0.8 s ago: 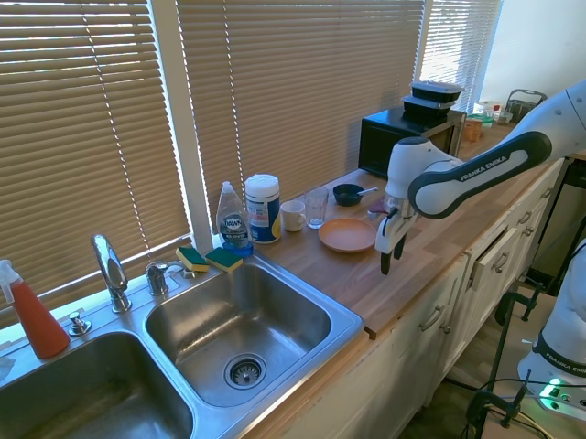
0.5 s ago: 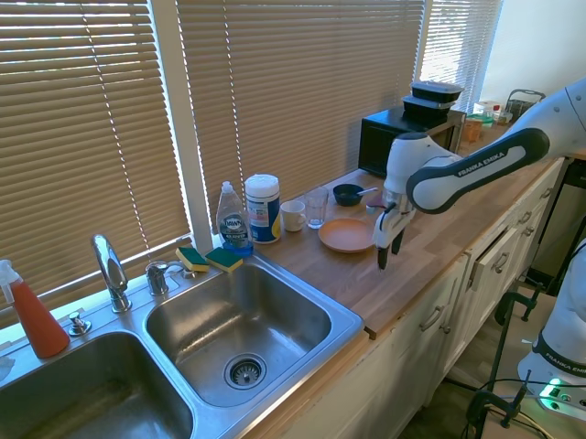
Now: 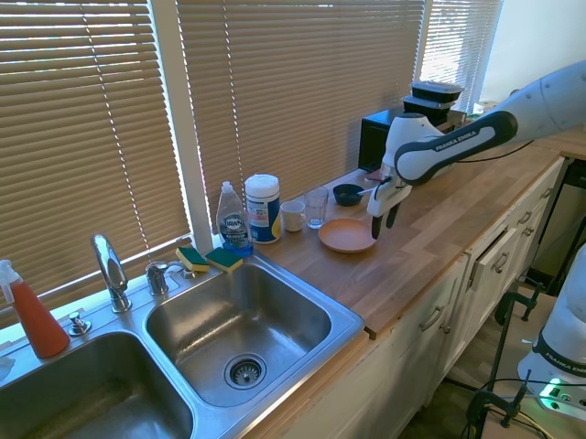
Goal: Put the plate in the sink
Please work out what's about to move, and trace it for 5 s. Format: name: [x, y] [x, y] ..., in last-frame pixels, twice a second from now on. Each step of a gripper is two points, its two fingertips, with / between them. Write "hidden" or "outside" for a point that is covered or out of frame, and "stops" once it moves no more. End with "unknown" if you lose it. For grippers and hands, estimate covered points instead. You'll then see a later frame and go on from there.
orange plate: [348, 235] [348, 235] [348, 235] [348, 235] [346, 237] [344, 240] [343, 241] [341, 240] [331, 237] [311, 243] [288, 264]
gripper: [387, 229]/[374, 239] [370, 213]/[358, 221] [360, 222]/[351, 228] [357, 228]/[349, 233] [355, 230]/[347, 235] [352, 232]/[348, 234] [352, 233]/[351, 233] [352, 235]/[352, 236] [344, 226]/[344, 226] [325, 234]/[325, 234] [306, 249]/[306, 249]

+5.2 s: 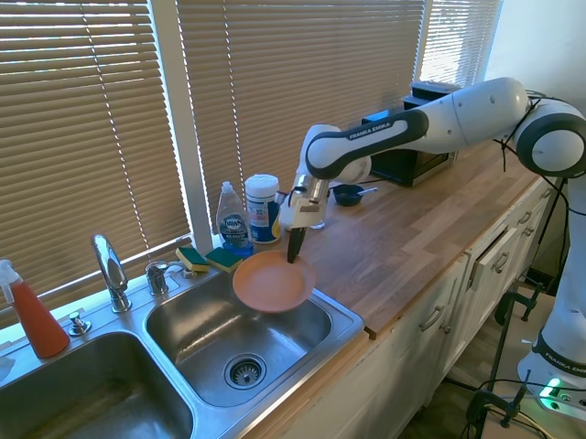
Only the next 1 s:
orange plate: [274, 281] [241, 336] [242, 360]
gripper: [290, 267]/[290, 267] [256, 311]/[256, 311] [253, 332]/[253, 332]

